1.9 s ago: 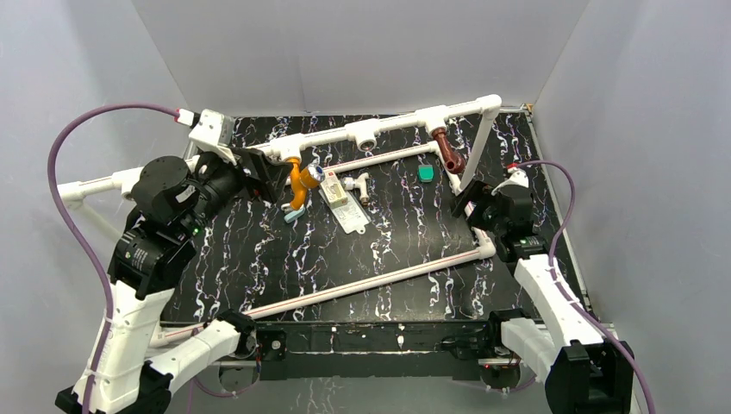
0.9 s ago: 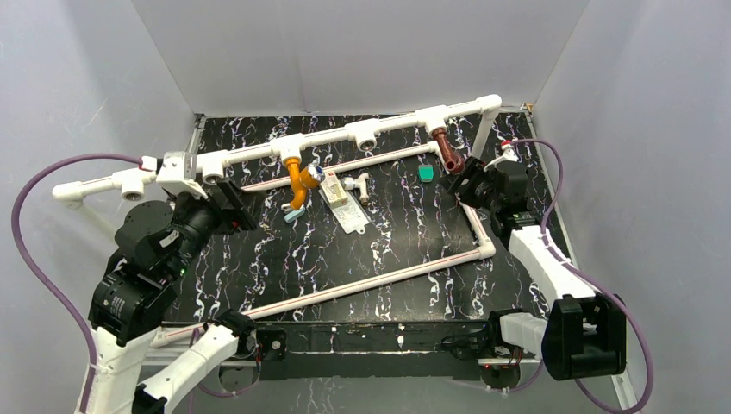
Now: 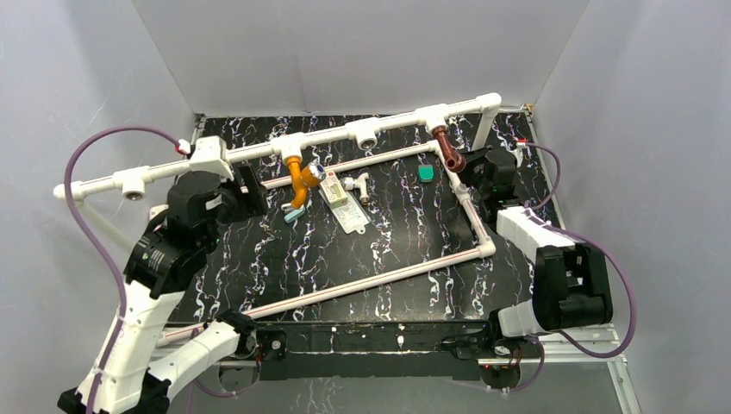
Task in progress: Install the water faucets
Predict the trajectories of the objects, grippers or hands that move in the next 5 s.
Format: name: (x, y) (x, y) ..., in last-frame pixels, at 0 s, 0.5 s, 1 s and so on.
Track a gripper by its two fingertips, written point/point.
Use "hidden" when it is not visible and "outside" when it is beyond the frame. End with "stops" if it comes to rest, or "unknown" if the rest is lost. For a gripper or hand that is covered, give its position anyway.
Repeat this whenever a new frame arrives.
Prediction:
white PVC pipe frame with orange and brown faucets: (300, 205) (299, 196) (306, 185) (319, 173) (340, 163) stops
robot's left gripper: (236, 190)/(264, 187) (242, 174)/(251, 173) (252, 153)/(257, 153) (273, 139)/(276, 139) (301, 126)/(304, 127) (269, 140)/(281, 142) (245, 175)/(273, 179) (243, 205)/(272, 210) (244, 217)/(274, 221) stops
robot's right gripper: (451, 153)/(452, 155) (451, 148)/(452, 149) (456, 135)/(456, 135) (472, 128)/(472, 128) (495, 129)/(495, 129) (495, 135)/(496, 138) (411, 169)/(421, 176) (371, 180)/(386, 184) (362, 184)/(378, 186) (356, 189)/(370, 188) (358, 190)/(363, 189)

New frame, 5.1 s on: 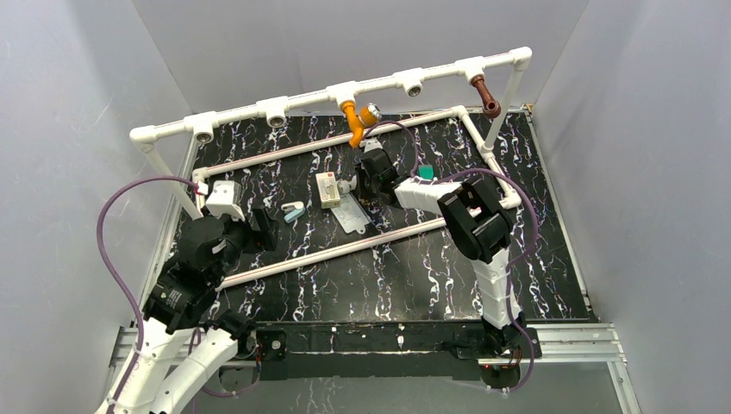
white faucet with blue-capped chrome knob: (353, 188) (365, 192) (360, 214) (332, 226) (316, 232) (308, 231) (306, 229) (306, 231) (308, 237) (312, 249) (316, 270)
robot's left gripper: (251, 217)/(279, 219) (269, 227)/(294, 228) (290, 245)/(309, 245) (308, 263)/(321, 260) (321, 262)/(323, 258) (322, 258)/(321, 254) (322, 255)/(321, 254) (322, 256)/(321, 255) (323, 263)/(323, 262) (323, 280)/(323, 279) (321, 300)/(321, 300)
robot's right gripper: (357, 191)/(362, 190) (371, 197)/(375, 197) (364, 217)/(368, 218) (336, 230)/(339, 231) (318, 235)/(320, 237) (310, 236)/(312, 237) (308, 234)/(310, 236) (307, 233)/(312, 236) (319, 239)/(328, 240) (344, 261)/(356, 240) (356, 271)/(356, 233)

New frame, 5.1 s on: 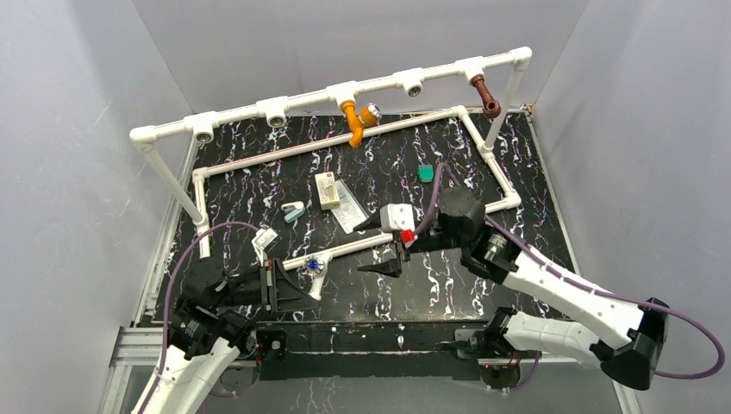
white faucet with blue-capped chrome knob: (316, 273) (318, 277) (318, 278) (318, 280) (321, 282) (327, 280) (328, 270) (316, 259) (305, 248) stops
robot's left gripper: (321, 303)/(320, 303) (319, 309)/(319, 309) (319, 310)/(319, 310) (319, 310)/(318, 310) (318, 311)/(318, 312) (316, 294)/(321, 296) (311, 276)/(318, 281) (305, 262)/(310, 272) (303, 251)/(306, 263) stops
robot's right gripper: (356, 269)/(352, 231) (345, 280)/(325, 249) (335, 284)/(314, 259) (328, 283)/(315, 267) (329, 284)/(320, 275) (341, 282)/(336, 273) (341, 273)/(339, 264) (330, 255)/(329, 248) (314, 255)/(314, 250) stops

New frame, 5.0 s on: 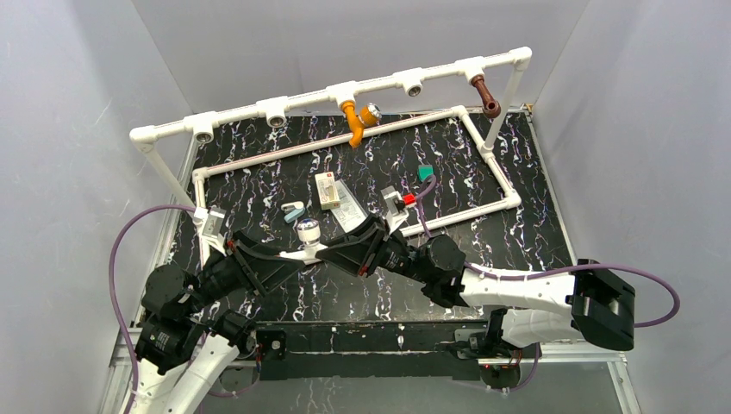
white faucet with blue-capped chrome knob: (306, 244) (307, 244) (312, 248) (316, 252) (317, 253) (318, 253) (318, 252) (322, 251) (329, 249) (357, 227) (381, 191)
robot's left gripper: (301, 250)/(305, 258) (302, 251)/(304, 255) (303, 253)/(304, 256) (307, 257)/(307, 261) (309, 257)/(309, 260) (310, 257)/(311, 260) (310, 257)/(311, 259) (311, 257)/(312, 259) (306, 251)/(311, 258) (276, 201)/(297, 204) (237, 158)/(269, 157)
robot's right gripper: (317, 251)/(317, 246) (318, 251)/(318, 246) (324, 261)/(324, 247) (324, 272)/(325, 255) (324, 281)/(324, 268) (323, 276)/(324, 265) (323, 270)/(323, 262) (324, 267)/(324, 263) (334, 263)/(334, 258) (359, 247)/(362, 241) (384, 204)/(391, 199)

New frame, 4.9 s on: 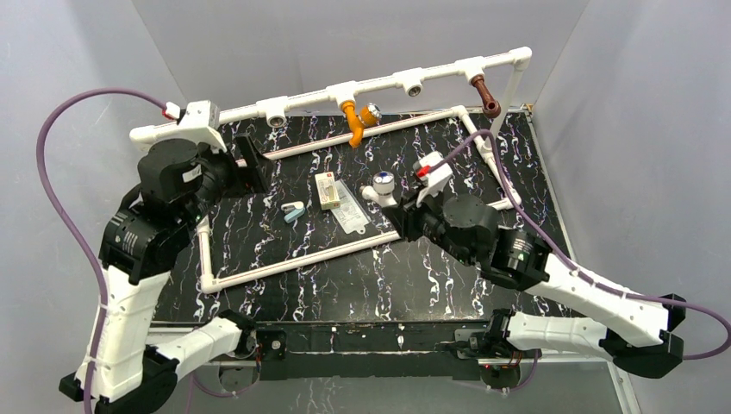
white PVC pipe frame with orange and brown faucets: (340, 162) (340, 162) (340, 162) (340, 162) (342, 163) (357, 163) (388, 160) (399, 172) stops
white faucet with blue-capped chrome knob: (382, 192) (368, 184) (327, 174) (307, 145) (311, 125) (332, 125) (369, 124) (374, 140) (373, 171) (344, 207) (329, 203)
robot's left gripper: (242, 162)/(273, 161) (176, 135)/(214, 128) (173, 135)/(211, 131) (174, 143)/(211, 139) (174, 147)/(211, 143) (174, 149)/(212, 146) (191, 150)/(228, 148) (202, 144)/(236, 142) (220, 140)/(241, 139) (225, 142)/(234, 141) (225, 138)/(231, 137)
robot's right gripper: (383, 207)/(390, 203) (372, 203)/(378, 199) (330, 188)/(336, 183) (308, 158)/(316, 155) (313, 137)/(321, 135) (331, 137)/(339, 134) (383, 130)/(390, 127) (379, 153)/(385, 150) (375, 185)/(381, 181) (349, 221)/(354, 216) (334, 217)/(339, 211)

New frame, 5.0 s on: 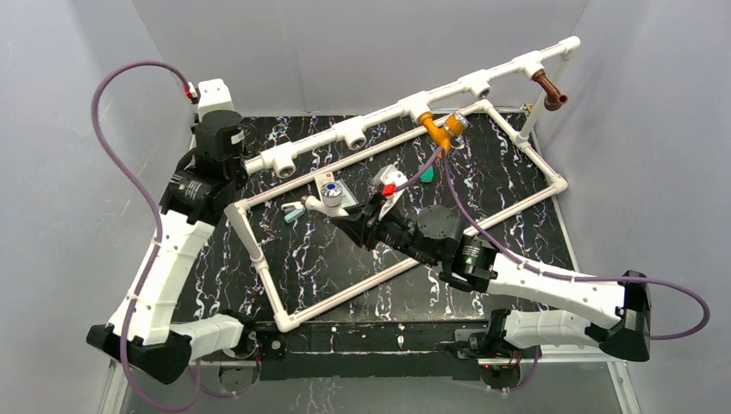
white faucet with blue-capped chrome knob: (328, 202) (319, 206) (308, 204) (297, 199) (292, 194) (292, 194) (291, 192) (289, 191) (289, 189) (294, 186) (300, 186)
robot's right gripper: (332, 218)/(338, 211) (324, 215)/(330, 208) (310, 217)/(317, 210) (305, 210)/(313, 203) (304, 203)/(311, 197) (305, 205)/(312, 199) (303, 203)/(310, 197) (299, 202)/(306, 196) (296, 202)/(305, 196) stops

